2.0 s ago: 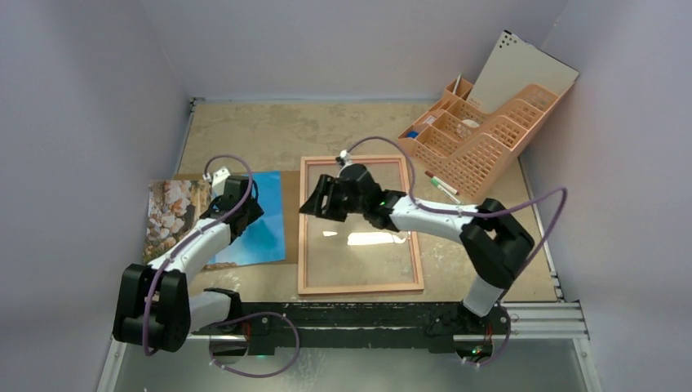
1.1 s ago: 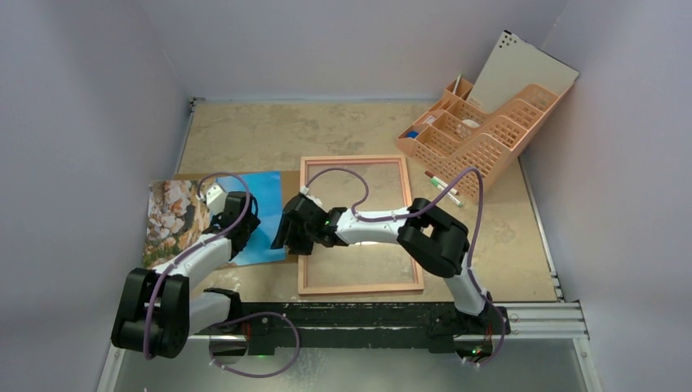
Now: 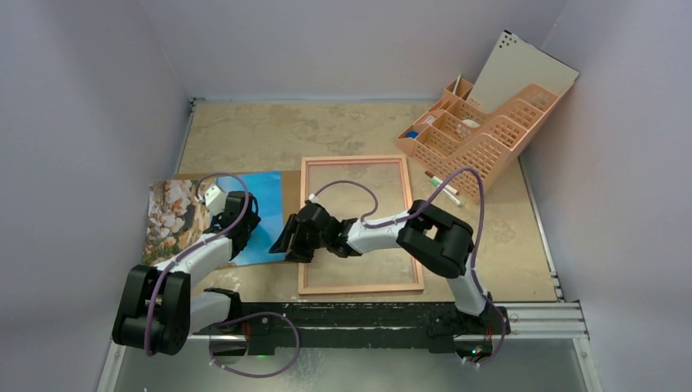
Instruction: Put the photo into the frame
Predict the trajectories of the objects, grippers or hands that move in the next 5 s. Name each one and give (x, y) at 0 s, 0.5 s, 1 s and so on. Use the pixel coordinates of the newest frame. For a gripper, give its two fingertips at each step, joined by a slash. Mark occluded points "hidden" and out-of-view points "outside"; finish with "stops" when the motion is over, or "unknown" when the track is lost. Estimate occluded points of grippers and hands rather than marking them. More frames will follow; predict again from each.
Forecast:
printed photo with white back: (215, 221) (216, 220) (217, 219) (217, 218) (217, 218) (217, 218) (217, 217) (217, 217) (217, 217) (218, 215) (235, 213)
robot's left gripper: (243, 224)/(251, 216) (243, 223)/(251, 216) (244, 223)/(251, 216) (246, 226)/(253, 220) (246, 228)/(253, 221) (246, 228)/(253, 221) (246, 228)/(253, 221) (246, 228)/(253, 221) (246, 228)/(252, 222) (243, 225)/(251, 217) (238, 200)/(251, 191)
robot's right gripper: (273, 250)/(286, 256) (275, 242)/(283, 246) (272, 242)/(281, 246) (273, 257)/(280, 259) (268, 261)/(278, 266) (264, 263)/(272, 266) (266, 260)/(270, 262) (265, 258)/(271, 262) (265, 258)/(271, 261) (273, 260)/(273, 260) (278, 248)/(278, 248)

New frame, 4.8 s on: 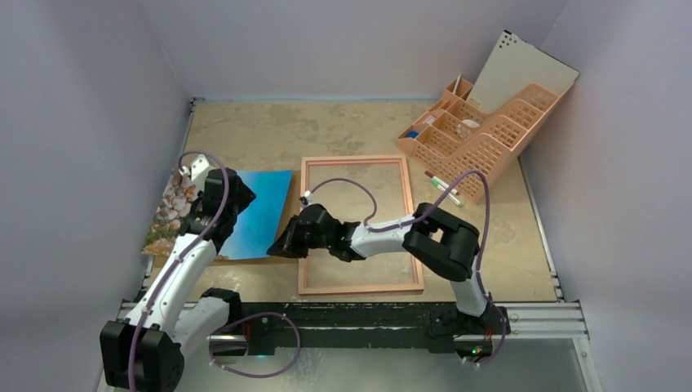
printed photo with white back: (221, 213) (257, 212) (265, 213) (272, 213) (276, 209) (301, 184) (336, 161) (359, 153) (362, 150) (362, 152) (355, 159)
robot's left gripper: (235, 199)/(247, 189) (249, 212)/(262, 204) (252, 233)/(265, 225) (252, 233)/(265, 225) (256, 218)/(269, 210) (275, 170)/(289, 169) (298, 148)/(312, 160) (309, 170)/(319, 187) (332, 172)/(338, 183) (324, 163)/(334, 173) (334, 171)/(335, 173)
robot's right gripper: (270, 250)/(270, 250) (325, 237)/(325, 237) (330, 243)/(338, 246) (321, 235)/(327, 238) (318, 220)/(318, 220) (339, 175)/(339, 175) (362, 144)/(362, 144) (369, 138)/(369, 138) (365, 139)/(365, 139) (363, 144)/(363, 144) (360, 145)/(360, 147)

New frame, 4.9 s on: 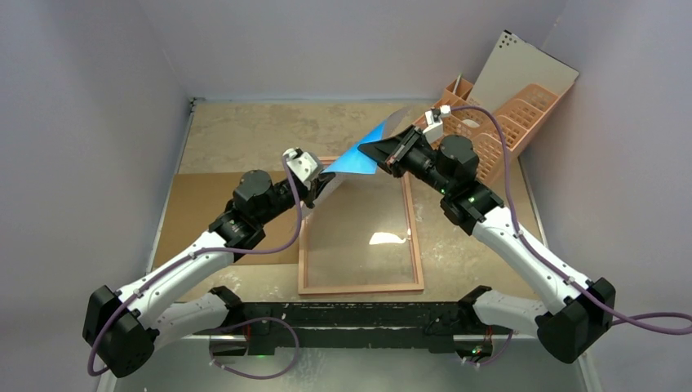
printed photo with white back: (356, 158) (349, 167) (353, 150) (349, 115) (326, 103) (315, 101) (314, 101) (315, 109) (320, 142) (338, 206) (347, 211)
robot's left gripper: (334, 171)/(335, 173) (331, 165)/(333, 167) (344, 147)/(345, 148) (334, 117)/(336, 118) (293, 125)/(294, 127) (273, 118)/(275, 120) (258, 106)/(260, 107) (256, 111)/(260, 114) (236, 133)/(269, 144) (205, 162)/(242, 162) (231, 169)/(265, 170)
robot's right gripper: (360, 146)/(360, 146) (366, 130)/(373, 142) (434, 112)/(443, 115) (415, 119)/(436, 127) (391, 121)/(413, 105) (376, 145)/(387, 115) (378, 156)/(380, 131) (373, 137)/(373, 137) (370, 153)/(370, 153) (368, 198)/(368, 198) (380, 202)/(380, 202)

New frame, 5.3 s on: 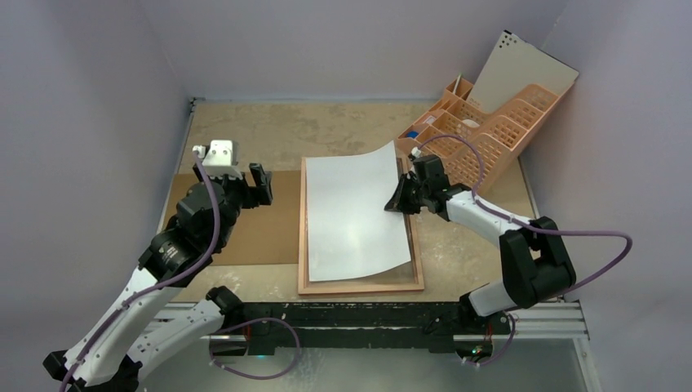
robot's left gripper: (236, 170)/(270, 171) (239, 170)/(272, 171) (241, 170)/(274, 172) (245, 171)/(278, 173) (259, 199)/(292, 197) (284, 225)/(310, 222) (303, 230)/(320, 228) (302, 226)/(318, 225) (272, 204)/(295, 200) (257, 242)/(278, 228) (262, 264)/(281, 248)
robot's right gripper: (387, 207)/(387, 207) (385, 214)/(385, 214) (384, 216)/(384, 216) (379, 213)/(395, 218) (400, 207)/(425, 214) (396, 213)/(420, 219) (393, 213)/(416, 219) (394, 211)/(417, 216) (384, 179)/(407, 185) (299, 160)/(319, 153) (277, 171)/(293, 157)

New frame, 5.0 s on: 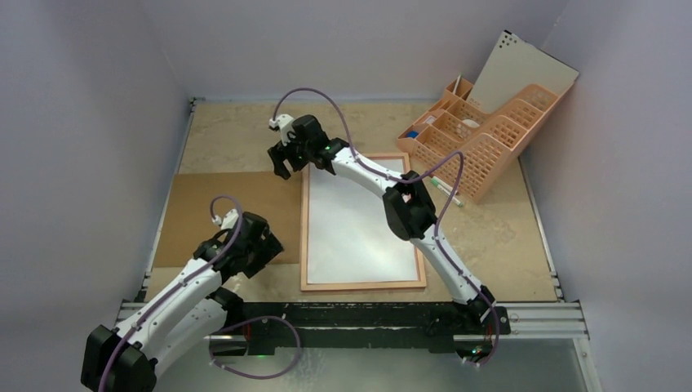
brown backing board: (231, 219) (231, 219) (231, 221) (231, 220) (229, 217) (228, 214) (243, 212) (252, 210) stops
robot's right gripper: (277, 171)/(293, 156) (282, 185)/(293, 167) (283, 192)/(291, 173) (286, 194)/(294, 176) (285, 189)/(293, 175) (279, 177)/(285, 162) (299, 183)/(306, 170) (315, 187)/(323, 178) (320, 189)/(336, 186) (321, 189)/(332, 189) (318, 183)/(323, 184)

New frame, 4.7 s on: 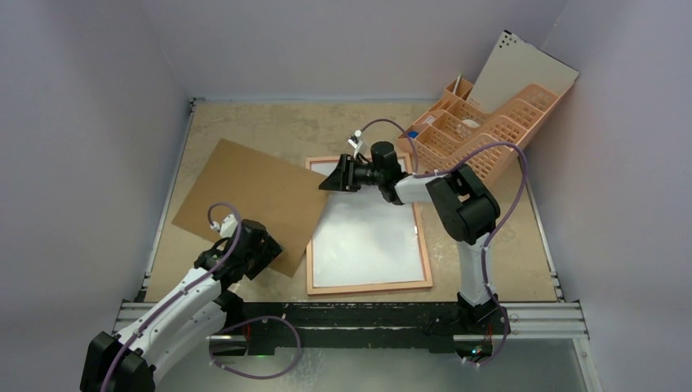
brown backing board: (254, 207) (250, 203) (249, 202) (247, 196) (257, 161) (290, 154) (302, 163) (306, 173) (308, 187) (288, 200) (276, 205)
robot's left gripper: (263, 264)/(280, 248) (263, 264)/(280, 248) (262, 264)/(279, 248) (260, 263)/(277, 247) (235, 226)/(257, 206) (211, 158)/(245, 139) (242, 132)/(272, 110) (248, 128)/(273, 103) (261, 166)/(271, 147) (263, 194)/(264, 183) (269, 220)/(268, 196)
robot's right gripper: (319, 187)/(327, 188) (318, 181)/(320, 182) (314, 185)/(315, 185) (308, 184)/(308, 184) (313, 144)/(313, 144) (325, 127)/(325, 127) (337, 118)/(337, 118) (336, 148)/(336, 148) (322, 173)/(322, 173) (317, 199)/(317, 199) (318, 210)/(318, 210)

